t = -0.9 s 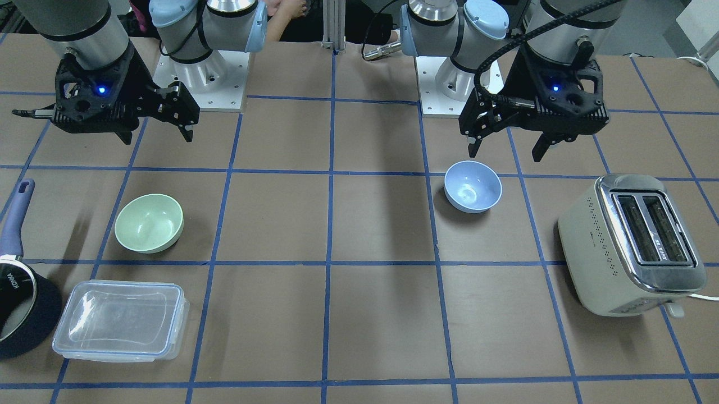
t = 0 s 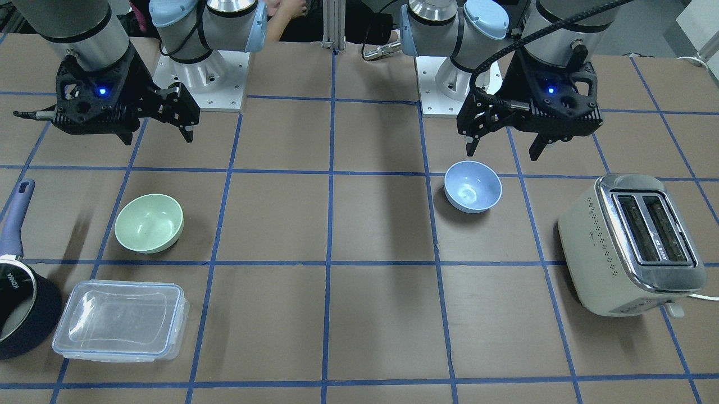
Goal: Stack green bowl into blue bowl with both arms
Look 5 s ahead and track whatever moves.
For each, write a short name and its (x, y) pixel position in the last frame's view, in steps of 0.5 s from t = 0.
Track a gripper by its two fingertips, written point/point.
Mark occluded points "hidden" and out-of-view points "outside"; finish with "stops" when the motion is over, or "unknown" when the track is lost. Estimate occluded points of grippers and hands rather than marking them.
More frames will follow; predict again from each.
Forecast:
green bowl: (149, 223) (149, 223) (149, 223) (149, 223) (149, 223) (149, 223) (149, 223) (149, 225) (140, 227) (134, 230) (157, 238)
blue bowl: (473, 186) (473, 186) (473, 186) (473, 186) (459, 192) (434, 203) (409, 213) (360, 259) (348, 273) (344, 280) (343, 281)
robot's left gripper: (528, 156)/(471, 153) (516, 148)/(462, 145) (481, 171)/(438, 171) (460, 181)/(425, 181) (446, 184)/(430, 184) (437, 188)/(435, 188) (380, 210)/(378, 210) (322, 258)/(320, 258) (316, 276)/(314, 276) (318, 271)/(293, 270) (406, 257)/(355, 249)
robot's right gripper: (190, 139)/(134, 142) (190, 140)/(134, 142) (184, 152)/(128, 155) (130, 190)/(79, 188) (103, 225)/(58, 222) (132, 228)/(93, 226) (145, 229)/(109, 228) (134, 232)/(121, 231) (116, 232)/(114, 232) (107, 231)/(105, 231) (133, 241)/(131, 241)

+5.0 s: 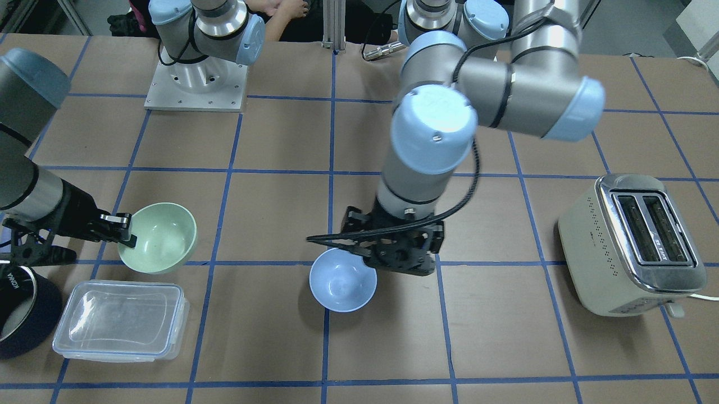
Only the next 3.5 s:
green bowl: (157, 238) (222, 247) (287, 255) (343, 264) (343, 270) (343, 276) stops
robot's left gripper: (406, 257)/(355, 249) (519, 199)/(462, 189) (509, 161)/(452, 155) (512, 166)/(456, 163) stops
robot's right gripper: (133, 241)/(131, 241) (219, 250)/(217, 250) (294, 257)/(292, 257) (312, 264)/(310, 264) (319, 268)/(305, 268) (306, 270)/(261, 268) (220, 220)/(170, 215) (190, 173)/(136, 167)

